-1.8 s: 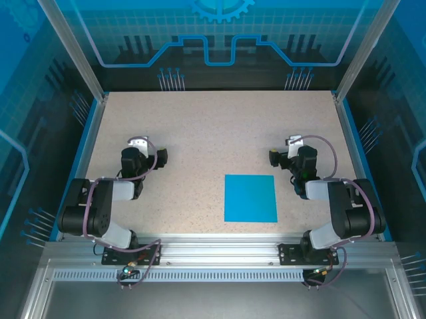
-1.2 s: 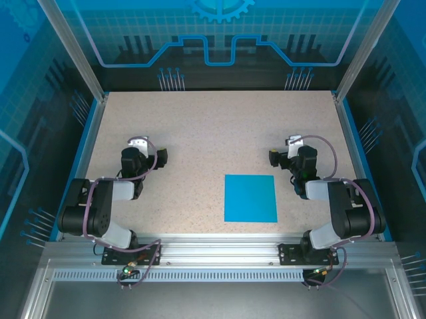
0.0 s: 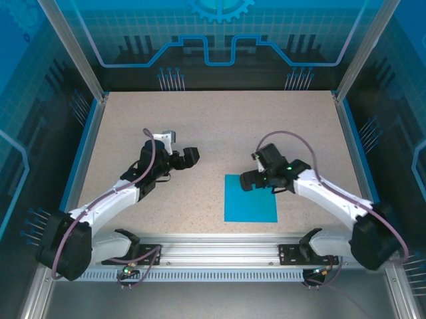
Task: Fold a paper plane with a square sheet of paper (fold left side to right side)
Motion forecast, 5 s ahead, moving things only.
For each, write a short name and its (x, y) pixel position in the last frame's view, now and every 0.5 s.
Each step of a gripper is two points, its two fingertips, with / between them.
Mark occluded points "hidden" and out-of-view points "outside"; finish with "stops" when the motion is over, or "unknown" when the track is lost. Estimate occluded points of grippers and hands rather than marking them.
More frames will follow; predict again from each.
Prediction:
blue square paper: (250, 198) (250, 198) (238, 185) (229, 175) (229, 175) (229, 175) (229, 174) (235, 167) (242, 160) (237, 157) (234, 157)
robot's left gripper: (177, 152)/(196, 151) (178, 154)/(197, 151) (175, 153)/(195, 151) (175, 152)/(195, 149) (197, 170)/(210, 165) (205, 183)/(217, 178) (207, 184)/(217, 180) (207, 181)/(218, 177) (191, 155)/(203, 149) (205, 140)/(210, 144) (220, 145)/(220, 150)
robot's right gripper: (245, 181)/(268, 176) (241, 196)/(257, 191) (233, 188)/(249, 184) (221, 172)/(236, 169) (234, 159)/(253, 157) (233, 163)/(254, 160) (228, 168)/(248, 165) (228, 173)/(238, 171) (236, 155)/(241, 155) (235, 153)/(236, 150) (233, 156)/(234, 152)

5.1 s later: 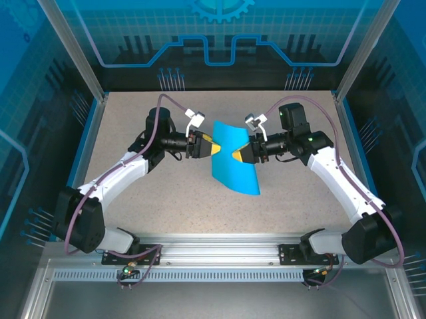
blue square paper: (234, 158) (237, 157) (233, 168) (224, 175) (221, 175) (227, 176) (230, 174) stops
robot's left gripper: (220, 146)/(220, 149) (220, 149)/(220, 149) (215, 164)/(215, 164) (205, 169)/(205, 169) (203, 168)/(204, 168) (212, 164)/(220, 161) (223, 166)/(226, 164) (224, 164)/(225, 164) (224, 164)/(225, 164) (213, 165)/(222, 162) (218, 174)/(227, 172)
robot's right gripper: (233, 155)/(234, 152) (244, 149)/(252, 144) (251, 159)/(265, 159) (241, 170)/(244, 170) (238, 173)/(241, 173) (237, 172)/(240, 173) (237, 171)/(242, 172) (235, 164)/(242, 167) (231, 171)/(232, 171) (237, 173)/(238, 173) (239, 176)/(240, 176)

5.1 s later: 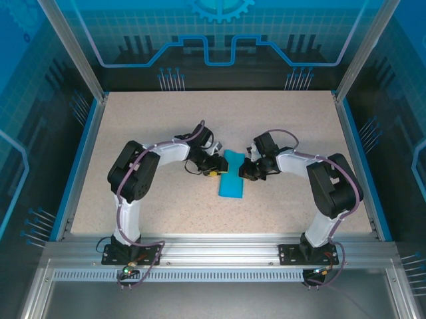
robot's left gripper: (220, 174)/(227, 172) (220, 175)/(227, 173) (220, 175)/(228, 174) (219, 175)/(228, 174) (219, 175)/(228, 174) (219, 175)/(228, 174) (219, 175)/(228, 174) (219, 175)/(228, 174) (212, 170)/(223, 168) (229, 174)/(234, 173) (227, 177)/(231, 176)
robot's right gripper: (239, 176)/(241, 176) (246, 171)/(255, 174) (259, 168)/(273, 175) (259, 169)/(273, 175) (259, 169)/(273, 175) (253, 173)/(262, 177) (241, 172)/(242, 173) (241, 176)/(241, 176) stops

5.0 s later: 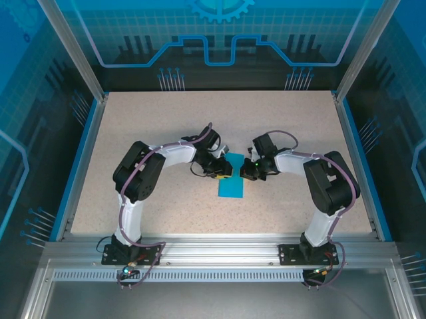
robot's left gripper: (227, 177)/(231, 176) (223, 177)/(226, 177) (213, 175)/(216, 174) (227, 176)/(230, 175) (226, 180)/(229, 179) (226, 180)/(229, 179) (225, 180)/(229, 179) (222, 184)/(226, 183) (218, 194)/(222, 194) (216, 199)/(220, 199) (220, 193)/(223, 193)
robot's right gripper: (241, 176)/(241, 176) (241, 176)/(242, 176) (241, 176)/(242, 176) (241, 176)/(242, 176) (241, 176)/(241, 176) (235, 163)/(235, 163) (233, 166)/(233, 166) stops

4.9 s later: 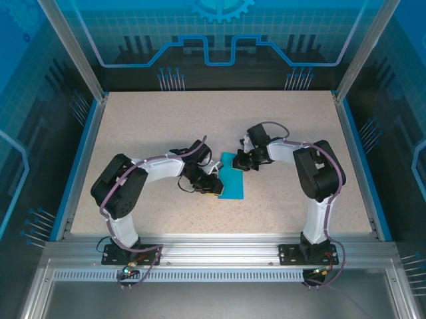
robot's left gripper: (218, 194)/(222, 194) (220, 198)/(223, 198) (219, 194)/(222, 194) (227, 183)/(230, 182) (226, 184)/(230, 184) (226, 184)/(230, 184) (226, 184)/(230, 184) (228, 175)/(231, 175) (229, 172)/(232, 172) stops
robot's right gripper: (234, 168)/(234, 168) (234, 168)/(234, 168) (234, 168)/(234, 168) (234, 168)/(234, 168) (236, 166)/(236, 166) (240, 172)/(241, 172) (239, 187)/(239, 187) stops

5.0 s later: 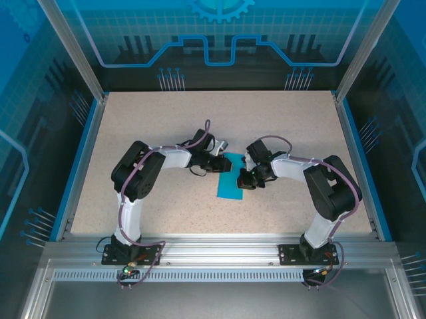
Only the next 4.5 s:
robot's left gripper: (228, 169)/(231, 169) (224, 164)/(227, 163) (224, 161)/(227, 160) (224, 154)/(227, 153) (221, 151)/(226, 150) (213, 153)/(218, 152) (223, 174)/(227, 172) stops
robot's right gripper: (240, 188)/(240, 188) (240, 188)/(240, 188) (240, 188)/(240, 188) (240, 188)/(240, 188) (242, 188)/(243, 188) (239, 172)/(250, 173) (244, 174)/(262, 180) (243, 179)/(260, 185) (240, 187)/(251, 191) (238, 189)/(248, 193)

